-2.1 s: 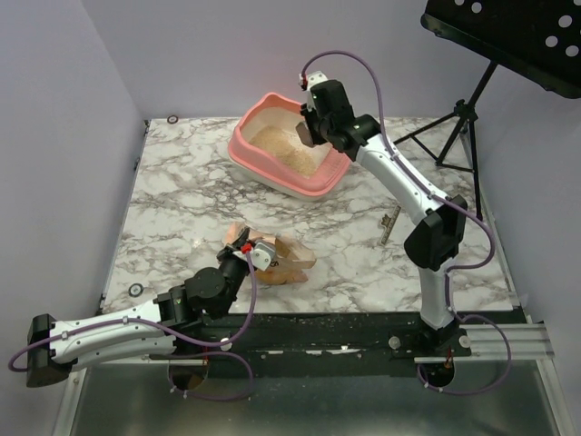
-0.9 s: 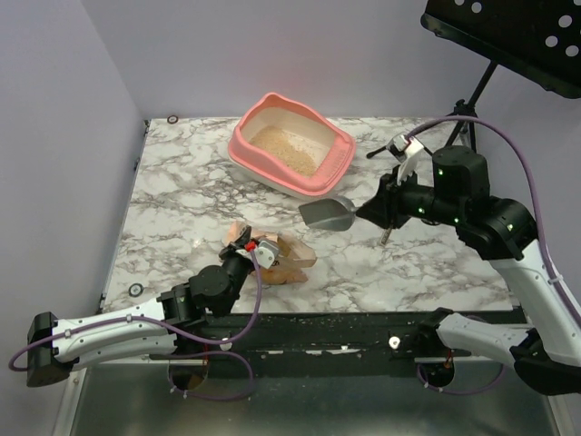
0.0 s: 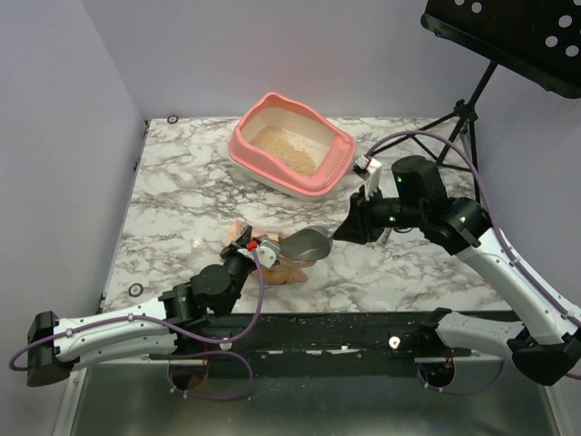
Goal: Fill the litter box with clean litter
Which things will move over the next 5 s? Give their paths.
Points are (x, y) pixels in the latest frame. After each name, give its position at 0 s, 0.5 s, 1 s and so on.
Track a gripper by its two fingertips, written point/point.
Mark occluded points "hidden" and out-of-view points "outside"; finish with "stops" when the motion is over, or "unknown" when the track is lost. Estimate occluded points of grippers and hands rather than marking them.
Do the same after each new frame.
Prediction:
metal scoop: (312, 243) (294, 246) (283, 247) (273, 247) (275, 247) (284, 246) (298, 248) (309, 252) (314, 250) (320, 215) (317, 162)
robot's right gripper: (334, 235)/(338, 231) (309, 236)/(313, 234) (298, 240)/(302, 240) (284, 243)/(287, 244) (288, 245)/(290, 247) (303, 245)/(304, 247) (322, 245)/(322, 248) (336, 252)/(335, 254) (345, 255)/(345, 258) (350, 227)/(350, 230) (344, 166)/(345, 169)

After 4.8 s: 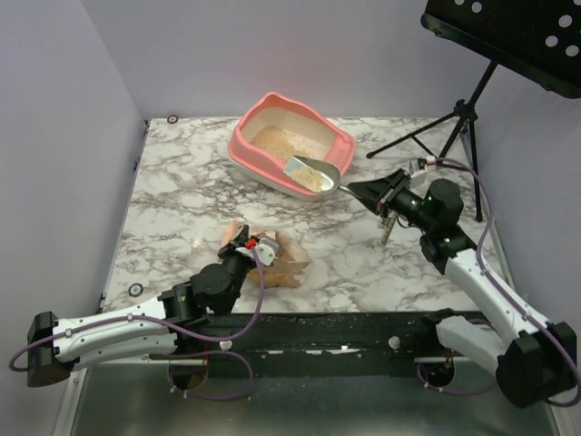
metal scoop: (320, 177) (311, 138) (313, 135) (312, 131) (334, 128) (373, 160) (372, 183) (365, 188) (367, 191) stops
robot's left gripper: (248, 225)/(248, 225) (245, 226)/(245, 226) (247, 225)/(247, 225) (247, 225)/(247, 225) (247, 225)/(247, 225) (246, 225)/(246, 225) (247, 226)/(247, 226) (249, 225)/(249, 225) (250, 225)/(250, 225) (250, 224)/(250, 224) (234, 214)/(234, 214)
robot's right gripper: (350, 185)/(351, 189) (332, 140)/(334, 143) (335, 139)/(340, 140) (318, 127)/(323, 125) (328, 126)/(334, 123) (388, 161)/(395, 161) (379, 202)/(384, 204) (368, 187)/(372, 190) (365, 212)/(372, 216) (364, 203)/(374, 208) (318, 210)/(328, 203)

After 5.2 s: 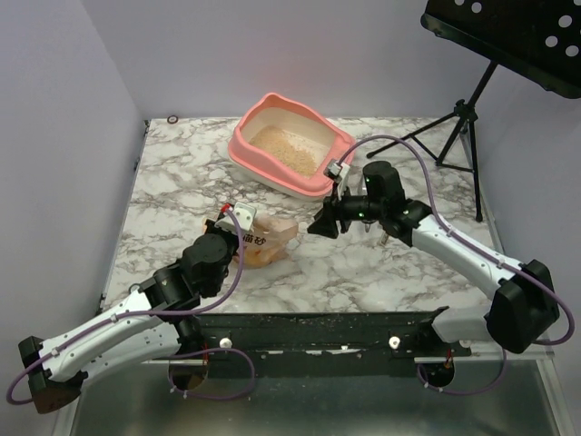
tan printed litter bag: (256, 242) (258, 246) (259, 249) (259, 249) (259, 249) (259, 249) (259, 249) (259, 248) (259, 249) (275, 247) (298, 244)
robot's left gripper: (230, 213)/(230, 213) (230, 219)/(230, 219) (229, 219)/(229, 219) (229, 218)/(229, 218) (230, 217)/(230, 217) (230, 217)/(230, 217) (230, 217)/(230, 217) (231, 215)/(231, 215) (231, 215)/(231, 215) (251, 215)/(251, 215) (300, 222)/(302, 224)
robot's right gripper: (308, 229)/(315, 218) (297, 236)/(299, 221) (291, 242)/(290, 227) (287, 244)/(284, 230) (284, 243)/(283, 231) (288, 242)/(287, 230) (285, 245)/(284, 238) (281, 245)/(279, 235) (272, 236)/(272, 236) (287, 229)/(287, 229) (320, 222)/(320, 222)

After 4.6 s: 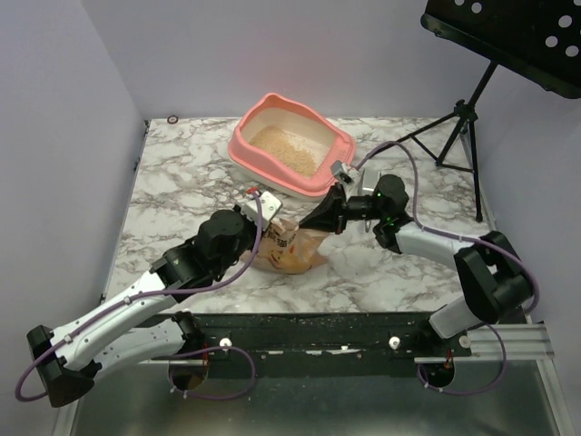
tan printed litter bag: (286, 246) (303, 243) (304, 241) (305, 241) (307, 243) (308, 253) (307, 266) stops
robot's left gripper: (266, 217)/(266, 217) (294, 219)/(301, 229) (254, 228)/(277, 244) (269, 225)/(291, 240) (290, 227)/(290, 227) (293, 239)/(293, 239) (287, 272)/(287, 272) (280, 285)/(280, 285) (278, 287)/(278, 287) (279, 284)/(279, 284) (279, 281)/(279, 281)
robot's right gripper: (300, 222)/(300, 222) (326, 223)/(326, 223) (330, 220)/(330, 220) (330, 222)/(330, 222) (333, 227)/(333, 227) (334, 247)/(334, 247) (341, 282)/(341, 282) (346, 297)/(346, 297) (351, 273)/(354, 271) (316, 291)/(319, 280) (303, 310)/(303, 291)

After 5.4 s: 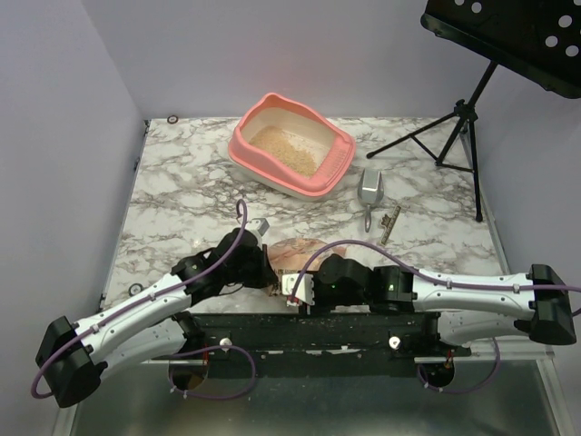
tan printed litter bag: (306, 270) (306, 266) (298, 252) (295, 244) (297, 246) (296, 247) (295, 246) (284, 246) (279, 247) stops
robot's left gripper: (277, 277)/(277, 277) (275, 272)/(275, 272) (260, 248)/(270, 252) (270, 236)/(284, 250) (287, 238)/(296, 261) (300, 249)/(305, 273) (296, 249)/(296, 249) (278, 247)/(278, 247) stops
robot's right gripper: (301, 304)/(300, 284) (301, 286)/(301, 272) (306, 262)/(306, 262) (306, 255)/(306, 255) (307, 259)/(307, 259) (308, 257)/(308, 257) (308, 255)/(308, 254) (325, 239)/(330, 225) (319, 247)/(319, 232) (312, 246)/(311, 232) (311, 237)/(311, 223)

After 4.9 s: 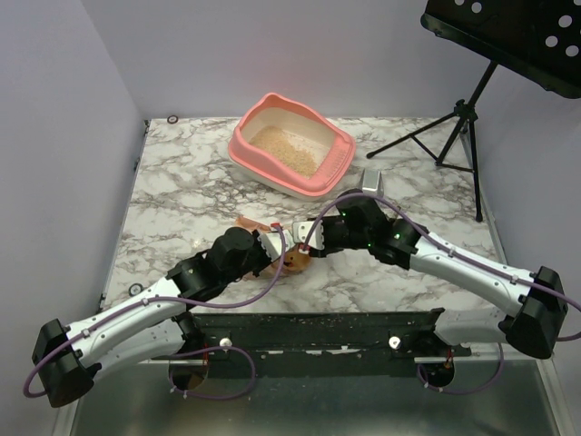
tan printed litter bag: (277, 247) (277, 247) (277, 248) (290, 261) (289, 261) (288, 261) (287, 261) (285, 261) (281, 241) (279, 244) (278, 244)
robot's left gripper: (275, 246)/(275, 246) (274, 246)/(274, 246) (273, 246)/(273, 246) (283, 251)/(283, 251) (280, 249)/(280, 249) (279, 248)/(279, 248) (279, 248)/(279, 248) (277, 250)/(277, 250) (276, 233)/(276, 233) (268, 240)/(268, 240) (266, 240)/(266, 240)
robot's right gripper: (310, 240)/(310, 226) (312, 236)/(311, 223) (313, 239)/(313, 239) (336, 244)/(336, 239) (342, 244)/(346, 220) (327, 242)/(328, 218) (316, 245)/(316, 223) (319, 254)/(319, 254) (322, 234)/(322, 234) (335, 234)/(342, 214) (387, 194)/(405, 194)

